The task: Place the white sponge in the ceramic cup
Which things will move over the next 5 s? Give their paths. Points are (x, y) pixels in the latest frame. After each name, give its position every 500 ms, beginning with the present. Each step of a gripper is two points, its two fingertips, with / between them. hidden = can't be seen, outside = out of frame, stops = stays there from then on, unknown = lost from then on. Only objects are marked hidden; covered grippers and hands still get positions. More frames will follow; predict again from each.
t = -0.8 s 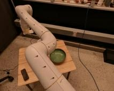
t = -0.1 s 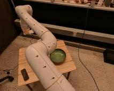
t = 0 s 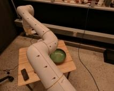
white sponge: (33, 32) (32, 34) (32, 36) (33, 36) (34, 37) (35, 37) (35, 37) (36, 37) (36, 40) (36, 42) (37, 42)
robot's right gripper: (28, 33)/(29, 33) (29, 36)/(30, 36) (28, 37)/(29, 37) (28, 37)/(29, 37) (30, 38)/(31, 38) (32, 37)/(32, 38) (32, 37)/(32, 38) (32, 37)/(32, 38) (33, 39)/(34, 39) (34, 41)/(35, 41) (33, 40)/(34, 40)

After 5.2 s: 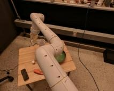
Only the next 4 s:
white sponge: (37, 42) (38, 42) (39, 42) (40, 42) (40, 42) stops
robot's right gripper: (34, 40)/(35, 41) (36, 41)/(36, 41) (37, 41)/(38, 42) (37, 41)/(38, 42) (38, 42)/(38, 42) (36, 41)/(40, 43) (34, 39)/(42, 45) (34, 38)/(42, 44) (29, 34)/(38, 39)

